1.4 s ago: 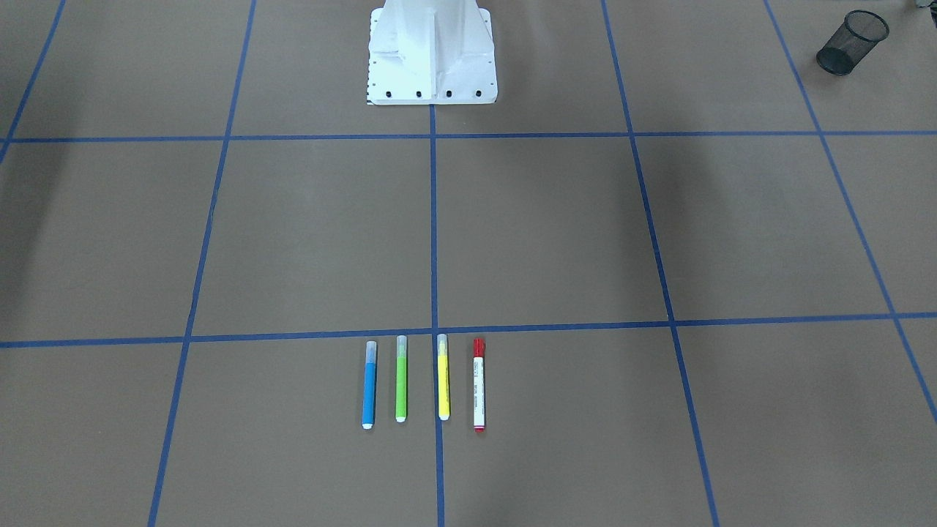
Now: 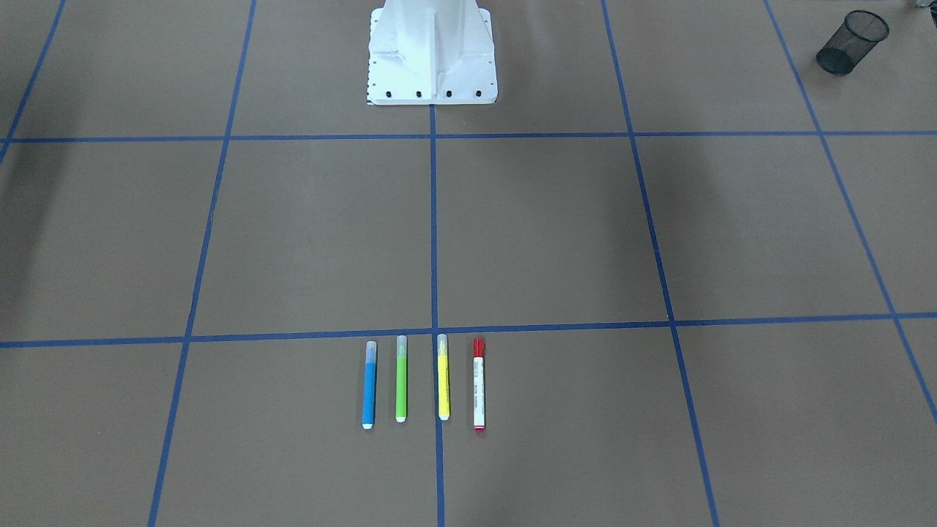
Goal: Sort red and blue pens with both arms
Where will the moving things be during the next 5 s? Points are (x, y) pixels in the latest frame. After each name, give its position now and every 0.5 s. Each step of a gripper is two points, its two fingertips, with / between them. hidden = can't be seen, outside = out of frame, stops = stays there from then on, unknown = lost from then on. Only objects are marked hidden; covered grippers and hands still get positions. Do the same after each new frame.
robot's left gripper: outside outside outside/(921, 265) (913, 305)/(847, 287) (784, 302)/(731, 295) (661, 299)/(608, 302) (582, 314)/(527, 317) (548, 341)/(493, 338) (519, 353)/(468, 350) (496, 354)/(465, 352) (486, 349)/(463, 348)
robot's right gripper: outside outside outside outside outside (63, 293)/outside (81, 293)/(8, 300) stops

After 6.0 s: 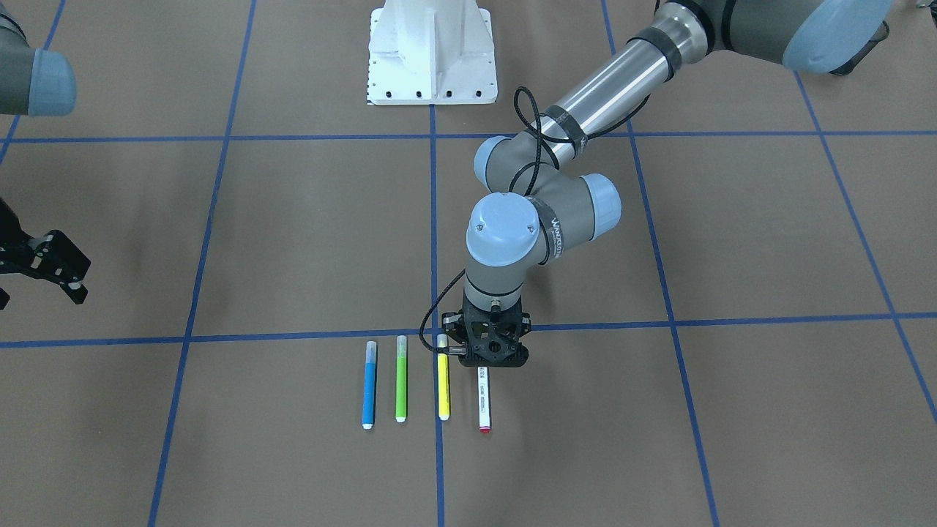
red and white marker pen: (483, 386) (475, 380) (475, 364) (551, 274) (635, 203) (728, 152) (821, 101) (867, 60) (863, 33) (858, 26) (852, 20)
robot's left gripper: (484, 349)/(470, 349) (474, 348)/(463, 348) (468, 329)/(457, 329) (533, 246)/(521, 246) (639, 171)/(627, 170) (748, 114)/(736, 113) (836, 60)/(827, 63) (853, 37)/(851, 39) (847, 12)/(850, 15) stops
robot's right gripper: (80, 299)/(7, 304) (80, 299)/(7, 304) (80, 298)/(7, 304) (80, 298)/(7, 303) (79, 297)/(7, 302) (81, 296)/(9, 301) (85, 296)/(14, 301) (92, 297)/(20, 303) (94, 297)/(22, 304) stops

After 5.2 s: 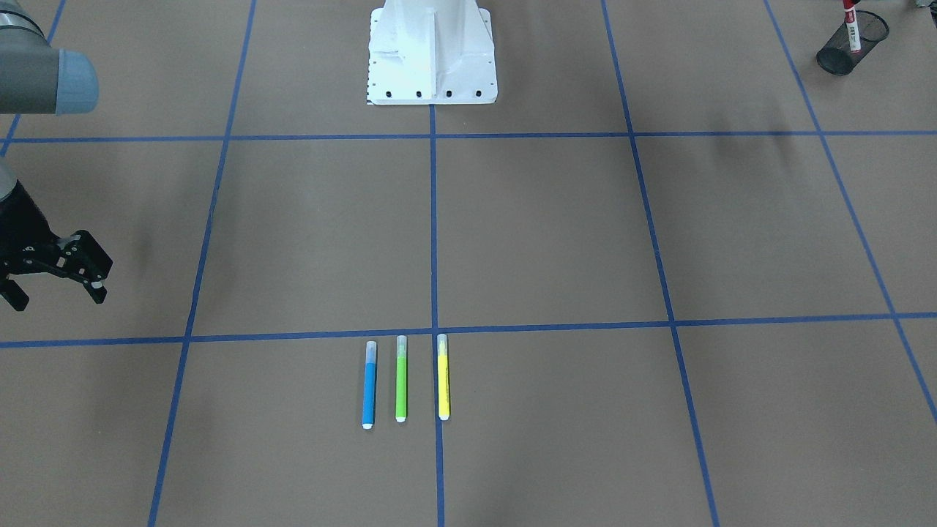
red and white marker pen: (851, 18) (852, 16) (853, 15) (875, 11) (901, 7) (922, 3) (903, 3) (885, 3) (872, 11) (863, 23) (859, 31)
robot's left gripper: (841, 9)/(846, 13) (830, 7)/(834, 11) (838, 11)/(843, 15) (886, 21)/(892, 25) (921, 8)/(923, 12) outside outside outside outside outside outside
robot's right gripper: (100, 300)/(28, 306) (105, 300)/(33, 307) (114, 298)/(43, 307) (117, 297)/(47, 306) (119, 298)/(49, 306) (121, 299)/(51, 308) stops

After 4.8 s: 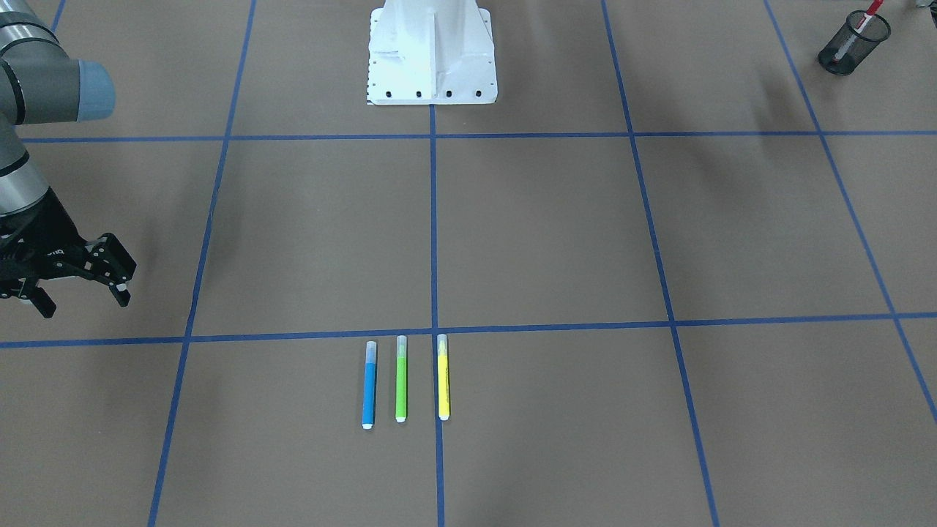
robot's right gripper: (124, 304)/(54, 314) (124, 304)/(54, 314) (124, 304)/(55, 313) (125, 304)/(56, 312) (129, 299)/(62, 307) (153, 287)/(90, 294) (226, 273)/(160, 274) (324, 277)/(262, 276) (366, 321)/(306, 318) (386, 350)/(333, 344) (390, 348)/(349, 344)

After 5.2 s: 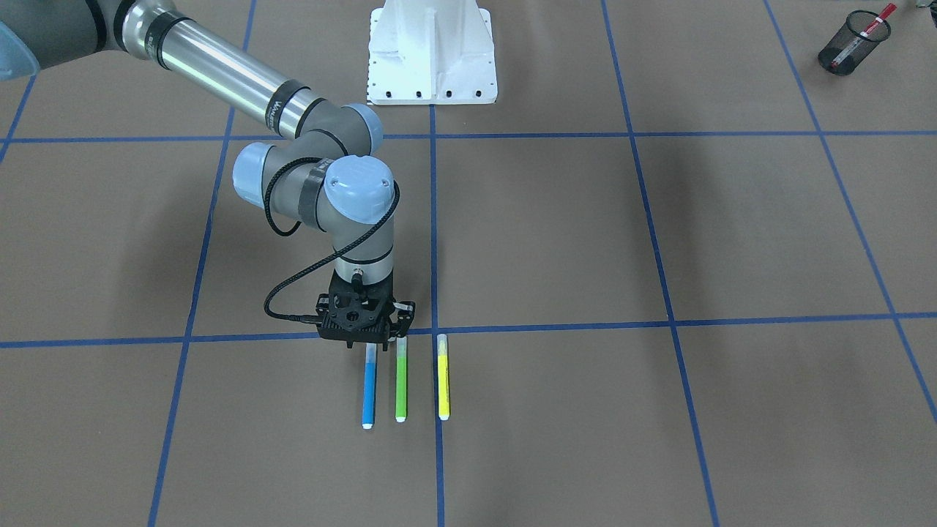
blue pen: (369, 385) (369, 385) (369, 385) (368, 385) (368, 385) (349, 372) (300, 337) (252, 303) (196, 269) hidden hidden
robot's left gripper: outside outside outside outside outside outside outside outside/(932, 202) outside/(920, 181) stops
robot's right gripper: (385, 349)/(349, 346) (379, 350)/(354, 348) (375, 351)/(351, 349) (373, 350)/(357, 349) (376, 349)/(366, 348) (363, 341)/(352, 341) (303, 296)/(291, 297) (258, 258)/(245, 259) (209, 226)/(197, 228) (107, 194)/(94, 197) outside

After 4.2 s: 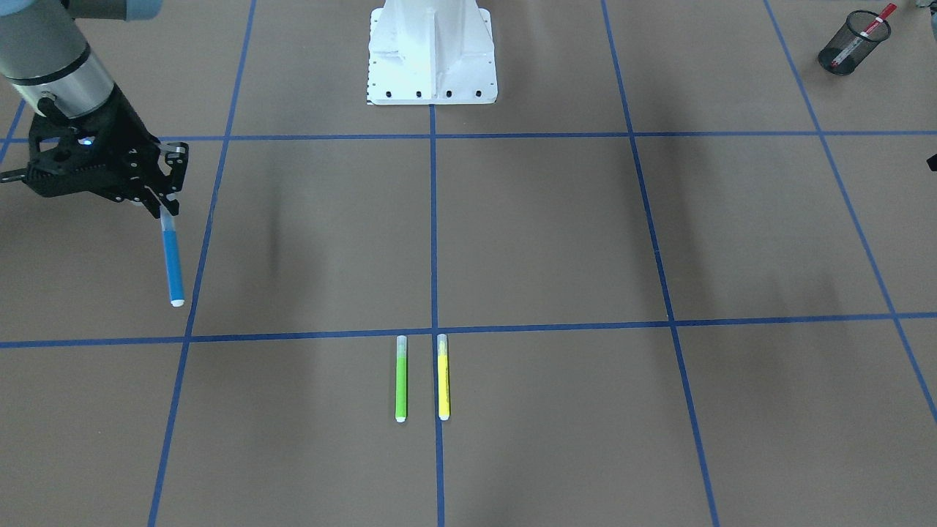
robot's right gripper: (177, 213)/(165, 216) (51, 179)/(38, 182) outside outside outside outside outside outside outside outside outside

